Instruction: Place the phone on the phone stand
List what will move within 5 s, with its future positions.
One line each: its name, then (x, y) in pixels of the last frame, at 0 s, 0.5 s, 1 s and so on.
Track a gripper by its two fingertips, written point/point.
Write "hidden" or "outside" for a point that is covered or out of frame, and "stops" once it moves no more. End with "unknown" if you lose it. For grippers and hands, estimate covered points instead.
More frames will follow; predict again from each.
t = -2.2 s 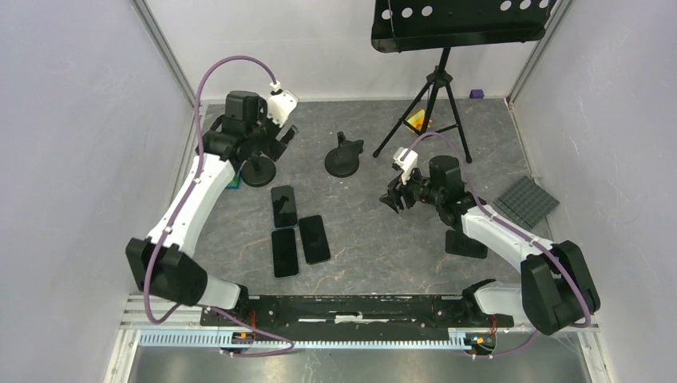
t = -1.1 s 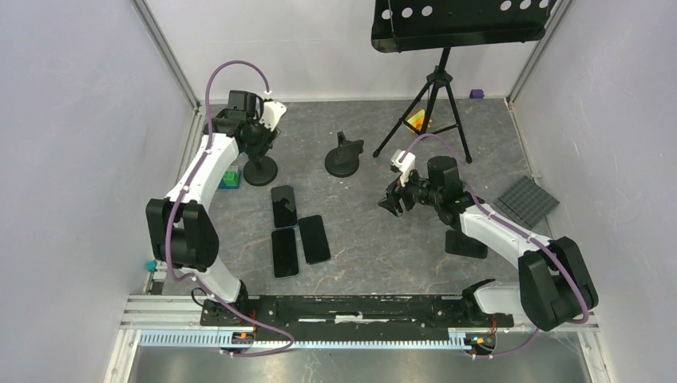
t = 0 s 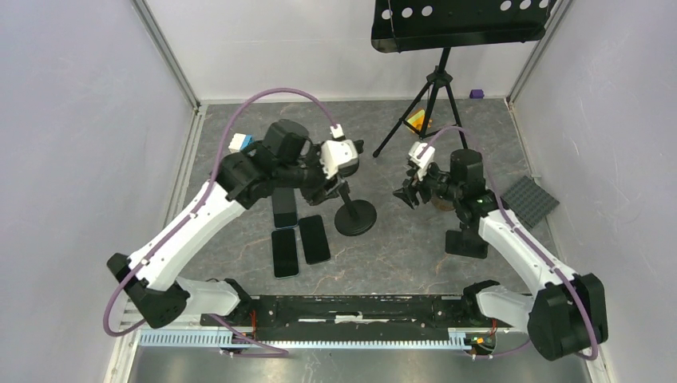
black round-base phone stand: (353, 210) (378, 226) (385, 233) (392, 239) (393, 239) (387, 233) stops
left gripper: (345, 188)/(334, 197) (384, 217)/(371, 222) (393, 222)/(380, 228) (402, 228)/(389, 235) (404, 228)/(391, 236) (400, 223)/(387, 231) (385, 213)/(371, 226) (370, 203)/(356, 221) (346, 189)/(334, 213) (301, 169)/(295, 199) (291, 162)/(290, 193)
right gripper: (394, 193)/(413, 207) (416, 197)/(431, 213) (418, 209)/(433, 225) (421, 221)/(435, 237) (415, 223)/(426, 239) (403, 217)/(411, 233) (405, 215)/(417, 230) (407, 214)/(423, 228) (407, 209)/(428, 223) (376, 207)/(391, 225) (328, 239)/(334, 261)

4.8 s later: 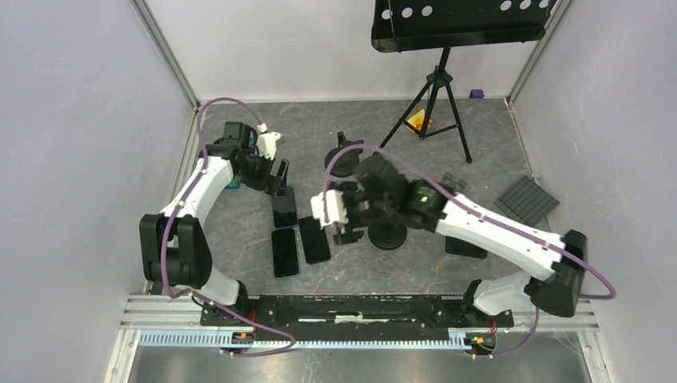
black smartphone: (314, 239) (314, 239) (314, 238) (313, 236) (314, 235) (316, 234) (320, 234) (323, 235) (325, 232) stops
left gripper: (287, 163)/(281, 193) (297, 160)/(302, 194) (305, 171)/(306, 203) (313, 182)/(310, 212) (315, 183)/(312, 215) (314, 180)/(313, 216) (315, 179)/(314, 215) (315, 178)/(315, 215) (311, 173)/(317, 209) (308, 168)/(319, 206) (307, 168)/(320, 204)
right gripper: (333, 220)/(338, 243) (321, 268)/(326, 290) (314, 264)/(320, 285) (308, 259)/(314, 280) (307, 256)/(313, 277) (311, 252)/(317, 273) (318, 246)/(323, 268) (325, 239)/(330, 263) stops

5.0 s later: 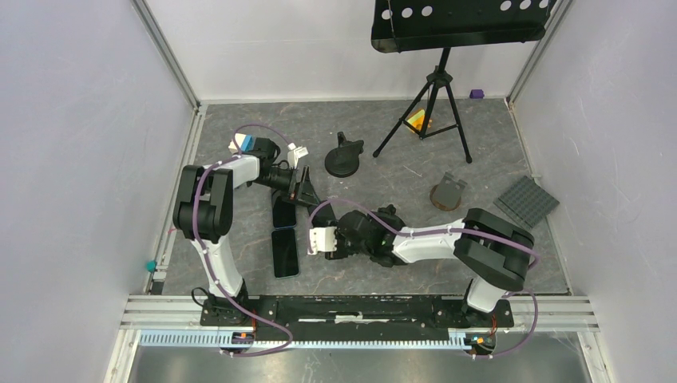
black round-base phone stand: (387, 227) (387, 224) (387, 222) (387, 220) (387, 218) stops
black smartphone: (328, 229) (330, 229) (330, 227) (330, 226) (330, 224) (330, 225) (329, 226) (333, 229) (338, 232) (337, 234) (335, 241)
left gripper: (307, 168)/(320, 204) (307, 169)/(320, 205) (310, 173)/(319, 208) (313, 178)/(318, 211) (316, 182)/(316, 214) (314, 180)/(316, 213) (312, 178)/(315, 213) (317, 187)/(319, 218) (322, 196)/(322, 225) (314, 187)/(315, 225) (318, 185)/(319, 223)
right gripper: (324, 236)/(328, 258) (328, 234)/(332, 257) (327, 229)/(331, 252) (325, 223)/(331, 245) (324, 217)/(330, 239) (324, 214)/(331, 236) (324, 212)/(333, 233) (324, 211)/(333, 230) (325, 211)/(333, 227) (327, 212)/(336, 227) (329, 216)/(339, 235)

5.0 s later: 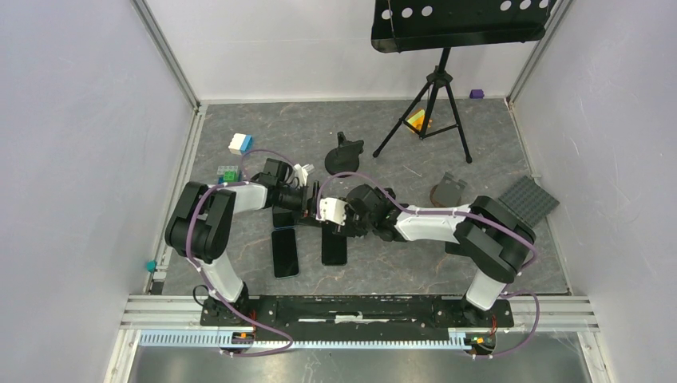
black smartphone: (334, 241) (334, 241) (331, 241) (327, 238) (328, 232) (328, 231) (328, 224) (325, 214) (324, 216) (329, 221) (334, 223)
left gripper: (318, 185)/(319, 223) (319, 188)/(322, 225) (319, 197)/(320, 232) (318, 193)/(323, 226) (318, 198)/(318, 226) (318, 205)/(317, 224) (318, 209)/(315, 221) (318, 211)/(314, 220) (322, 218)/(316, 225) (325, 219)/(321, 229) (327, 215)/(323, 232)
right gripper: (329, 217)/(340, 236) (342, 228)/(348, 250) (331, 241)/(339, 262) (321, 236)/(329, 258) (328, 229)/(334, 251) (329, 228)/(335, 251) (334, 228)/(338, 252) (345, 218)/(347, 241) (352, 207)/(356, 226) stops

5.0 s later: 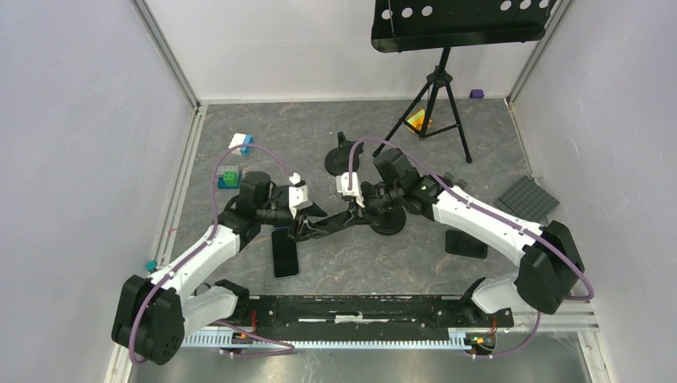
black smartphone: (334, 223) (337, 222) (343, 227) (347, 218) (348, 215) (350, 212) (357, 206) (362, 203) (370, 197) (377, 199) (386, 201)
left gripper: (327, 215)/(324, 233) (332, 220)/(329, 232) (337, 230)/(334, 239) (342, 223)/(338, 230) (344, 221)/(340, 228) (343, 215)/(340, 226) (339, 187)/(340, 217) (342, 195)/(339, 213) (345, 197)/(341, 210) (350, 192)/(349, 202) (354, 189)/(357, 202)
right gripper: (350, 210)/(355, 223) (351, 209)/(356, 223) (345, 198)/(365, 223) (349, 193)/(369, 217) (351, 200)/(365, 215) (358, 199)/(366, 212) (361, 194)/(367, 207) (367, 193)/(371, 204) (371, 187)/(376, 197) (373, 186)/(380, 196) (379, 187)/(386, 198)

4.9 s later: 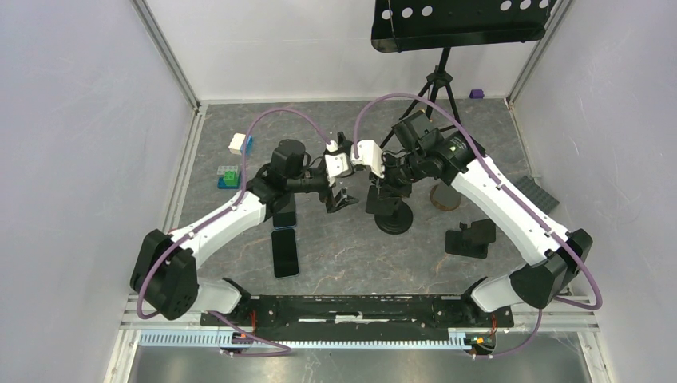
black smartphone: (385, 200) (390, 206) (395, 211) (398, 217) (396, 224) (406, 232) (408, 232) (404, 227) (398, 219) (395, 216) (392, 213)
left gripper: (353, 189)/(357, 202) (360, 194)/(364, 207) (366, 198)/(371, 212) (370, 201)/(375, 215) (372, 201)/(377, 213) (374, 210)/(379, 222) (381, 215)/(379, 228) (383, 212)/(378, 225) (384, 206)/(377, 220) stops
right gripper: (378, 187)/(385, 197) (384, 193)/(393, 203) (391, 200)/(400, 209) (395, 207)/(405, 215) (394, 213)/(403, 222) (400, 224)/(410, 232) (400, 223)/(411, 232) (398, 218)/(409, 226) (396, 210)/(406, 218) (392, 207)/(402, 215) (389, 204)/(399, 213)

